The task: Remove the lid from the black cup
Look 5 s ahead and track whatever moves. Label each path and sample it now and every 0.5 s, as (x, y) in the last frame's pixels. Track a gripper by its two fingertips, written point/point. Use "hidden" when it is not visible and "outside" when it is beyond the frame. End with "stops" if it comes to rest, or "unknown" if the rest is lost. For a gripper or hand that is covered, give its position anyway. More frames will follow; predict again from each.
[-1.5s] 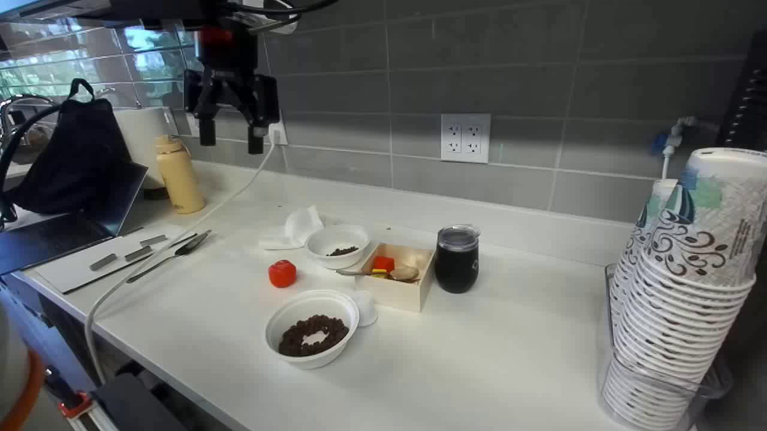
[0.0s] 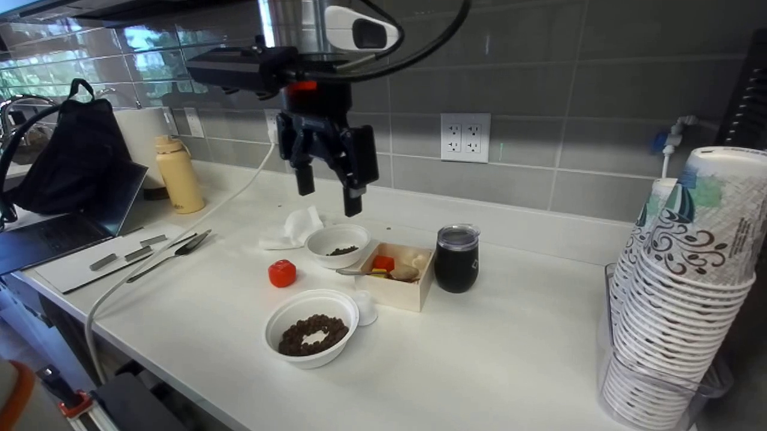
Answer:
gripper: (353, 214)/(309, 196) (428, 199)/(378, 184) (469, 207)/(420, 196) (470, 224)/(424, 215) (478, 232)/(433, 223) (480, 233)/(436, 225) (481, 230)/(439, 223) (484, 237)/(442, 229) (477, 236)/(436, 229) stops

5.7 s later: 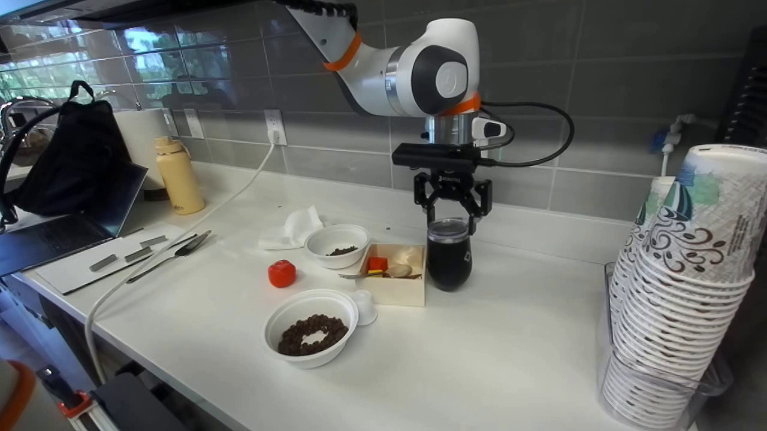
clear plastic lid: (448, 229) (452, 243) (453, 248) (451, 248) (449, 249) (447, 245) (444, 240) (441, 236) (415, 241) (403, 262) (410, 286)
black cup: (449, 260) (453, 274) stops
gripper: (471, 233)/(434, 226) (476, 249)/(438, 242) (478, 252)/(435, 244) (475, 251)/(433, 244) (471, 253)/(428, 245) (467, 257)/(427, 250) (466, 256)/(426, 248) (465, 244)/(423, 237) (439, 247)/(398, 237) (402, 291)/(361, 269) (452, 294)/(411, 263)

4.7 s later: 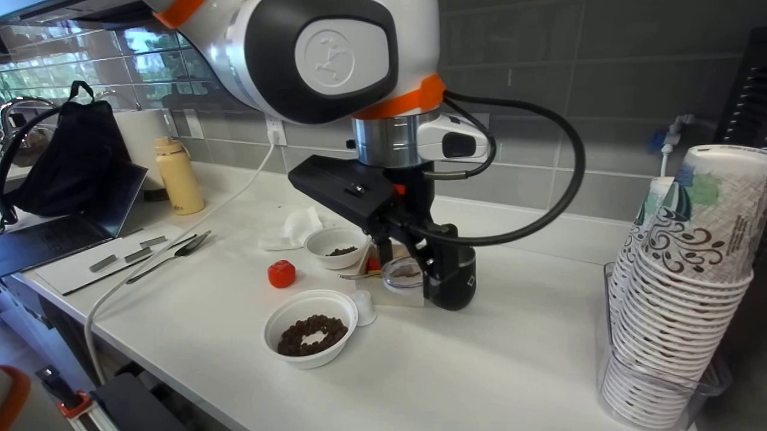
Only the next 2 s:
clear plastic lid: (406, 274) (414, 297) (420, 324) (430, 349) (430, 355)
gripper: (427, 293)/(386, 267) (453, 301)/(412, 270) (435, 342)/(401, 307) (445, 361)/(411, 325) (451, 369)/(413, 331)

